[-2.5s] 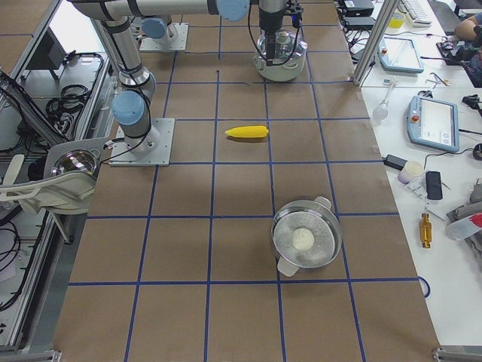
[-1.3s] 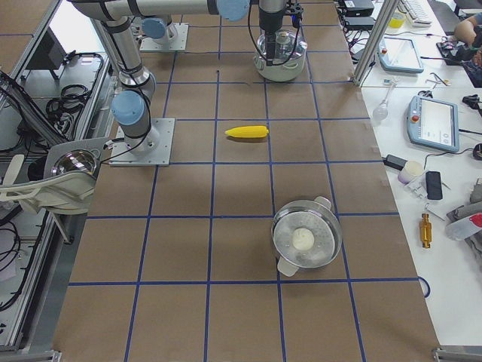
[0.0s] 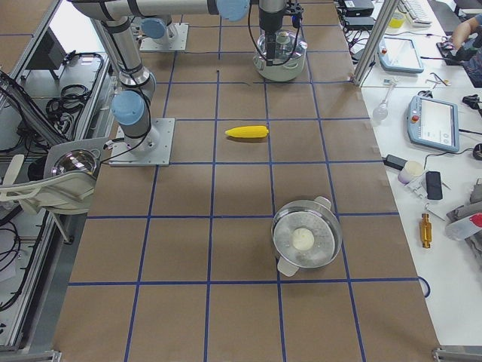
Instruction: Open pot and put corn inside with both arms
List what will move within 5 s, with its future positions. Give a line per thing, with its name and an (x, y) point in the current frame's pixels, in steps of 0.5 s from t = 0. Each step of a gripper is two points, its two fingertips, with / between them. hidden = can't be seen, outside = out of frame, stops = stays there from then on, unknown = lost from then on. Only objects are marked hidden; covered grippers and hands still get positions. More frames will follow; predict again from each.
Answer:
glass pot lid: (282, 41) (282, 41) (282, 41) (282, 41) (282, 41) (282, 41) (282, 41) (281, 35) (279, 21) (276, 14) (272, 16)
robot's left gripper: outside outside (282, 6)/(284, 14) (285, 28)/(286, 37) (284, 35)/(286, 44) (284, 37)/(285, 44) (283, 37)/(284, 43) (284, 29)/(285, 34) (284, 3)/(284, 8) outside/(277, 1) (272, 10)/(272, 14)

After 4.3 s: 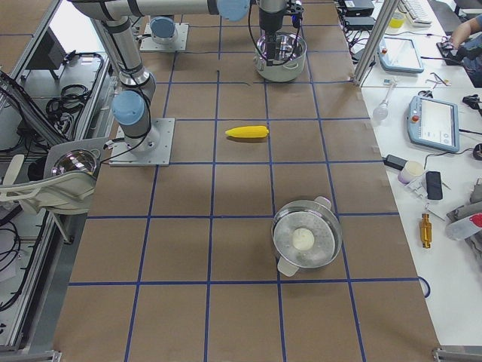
glass pot lid: (277, 13) (273, 16) (270, 18) (269, 21) stops
yellow corn cob: (248, 132) (248, 132) (248, 132) (248, 132) (248, 132) (248, 132) (248, 132) (248, 132) (255, 127) (264, 99) (272, 69)
robot's left gripper: outside/(280, 0) (273, 5)/(273, 9) (271, 14)/(271, 18) (269, 16)/(269, 20) (270, 3)/(269, 10) outside outside outside outside stops
robot's right gripper: (269, 50)/(269, 65) (269, 50)/(269, 65) (268, 51)/(269, 66) (263, 72)/(263, 87) (257, 102)/(256, 117) (252, 119)/(251, 133) (249, 124)/(249, 137) (249, 129)/(249, 137) (257, 126)/(257, 131) (272, 99)/(273, 104) (283, 60)/(283, 64)

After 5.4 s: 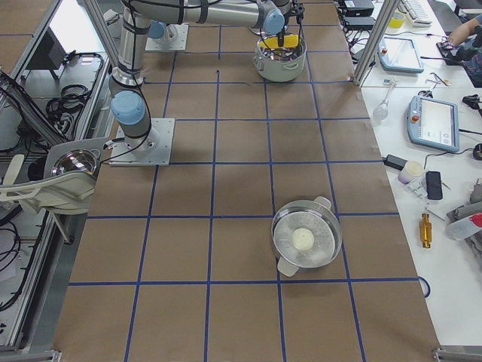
yellow corn cob: (280, 42) (280, 48) (280, 53) stops
robot's right gripper: (281, 41)/(281, 46) (283, 39)/(283, 44) (281, 35)/(283, 48) (279, 35)/(281, 49) (262, 42)/(264, 56) stops

